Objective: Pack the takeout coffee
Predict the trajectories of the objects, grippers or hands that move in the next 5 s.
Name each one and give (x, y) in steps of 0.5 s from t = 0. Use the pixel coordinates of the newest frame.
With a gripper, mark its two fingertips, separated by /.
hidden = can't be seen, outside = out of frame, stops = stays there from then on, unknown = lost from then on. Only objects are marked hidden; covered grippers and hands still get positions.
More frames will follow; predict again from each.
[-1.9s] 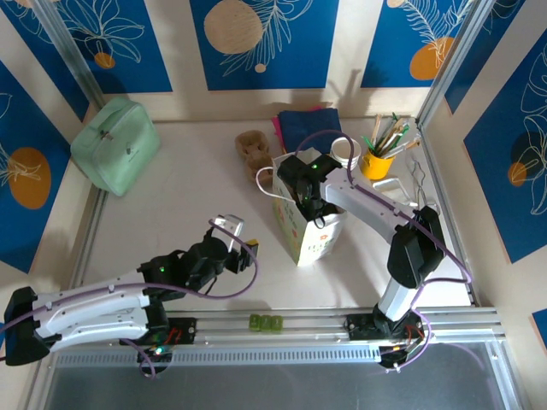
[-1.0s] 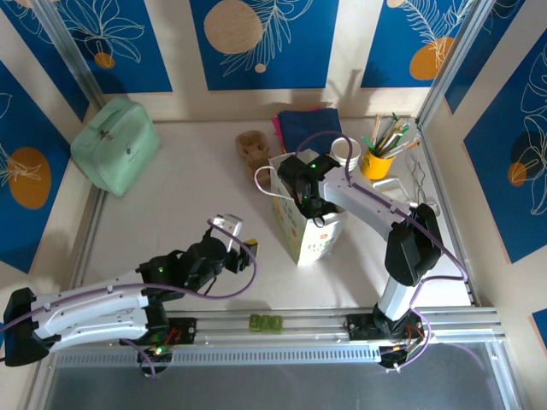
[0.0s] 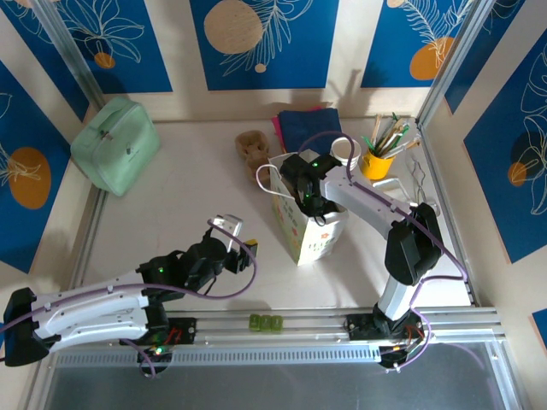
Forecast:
robot's right gripper: (306, 229)/(324, 223) (306, 229)/(324, 223) (299, 232)/(326, 222) (295, 235)/(325, 223) (293, 235)/(323, 223) (292, 231)/(322, 220) (292, 231)/(322, 220) (292, 227)/(321, 216) (294, 225)/(322, 214) (295, 220)/(321, 210) (294, 213)/(318, 204)

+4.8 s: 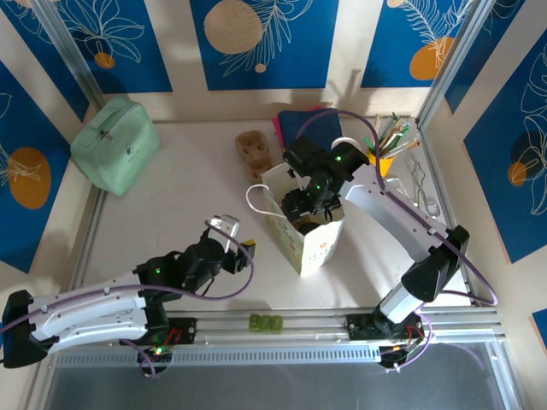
white paper bag: (303, 215) (303, 215) (303, 215) (303, 215) (303, 215) (303, 215) (303, 215) (295, 213) stops
coffee cup with black lid: (309, 234) (309, 234) (309, 234) (309, 234) (309, 234) (309, 234) (307, 234) (297, 234) (292, 233) stops
robot's left gripper: (229, 231)/(251, 240) (229, 231)/(251, 241) (230, 232)/(252, 242) (230, 222)/(255, 231) (234, 209)/(256, 209) (270, 213)/(288, 212) (273, 207)/(285, 205) (262, 197)/(268, 196) (254, 186)/(261, 185) (234, 160)/(251, 164) (207, 148)/(230, 155)
robot's right gripper: (295, 217)/(320, 208) (294, 205)/(318, 197) (298, 193)/(324, 187) (332, 176)/(358, 177) (372, 159)/(396, 170) (375, 152)/(397, 163) (373, 152)/(396, 164) (373, 154)/(396, 166) (374, 148)/(395, 160) (369, 121)/(390, 127) (345, 117)/(364, 117)

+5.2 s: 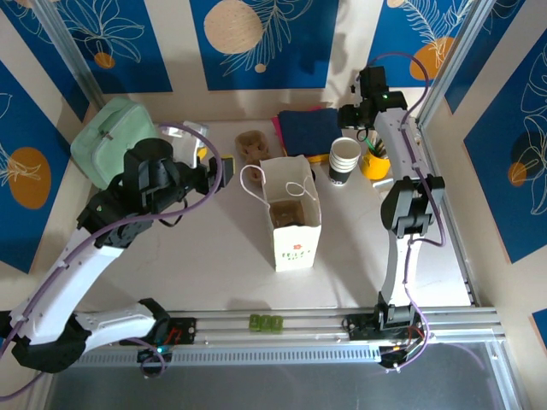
green wrapped straw: (373, 150) (373, 150) (374, 150) (376, 150) (378, 146) (373, 126) (329, 130) (300, 151) (277, 174) (293, 208) (299, 221)
robot's left gripper: (206, 150)/(229, 157) (201, 155)/(228, 163) (197, 158)/(224, 166) (196, 158)/(224, 165) (196, 158)/(224, 165) (196, 164)/(223, 170) (196, 167)/(224, 173) (192, 168)/(220, 174) (192, 169)/(220, 175) (200, 172)/(227, 178) (221, 179)/(246, 186)
robot's right gripper: (346, 123)/(364, 123) (354, 135)/(371, 134) (362, 137)/(375, 137) (372, 135)/(378, 135) (381, 127)/(381, 127) (389, 103)/(390, 103) (352, 105)/(353, 105) (301, 124)/(301, 124) (278, 154)/(279, 153) (271, 150)/(288, 144) (296, 119)/(320, 114)

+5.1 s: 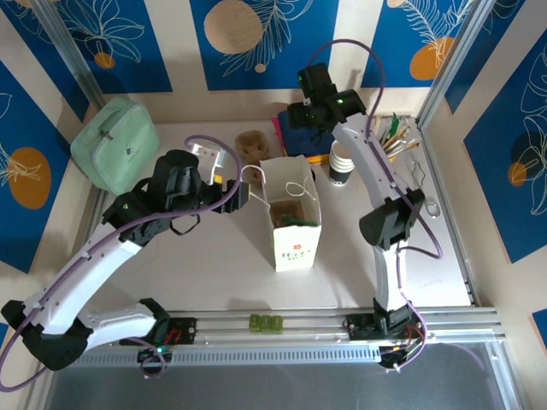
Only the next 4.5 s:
dark blue napkin: (310, 132) (310, 132) (310, 132) (310, 132) (310, 132) (309, 132) (307, 128) (303, 118) (301, 111) (297, 121)
robot's left gripper: (221, 179)/(245, 186) (215, 180)/(240, 187) (213, 184)/(238, 191) stops
robot's right gripper: (297, 119)/(320, 116) (294, 130)/(312, 128) (298, 135)/(314, 133) (297, 144)/(313, 141) (303, 144)/(312, 143) (305, 142)/(308, 142) (307, 126)/(308, 126) (312, 95)/(312, 95) (315, 74)/(316, 74) (314, 85)/(314, 85)

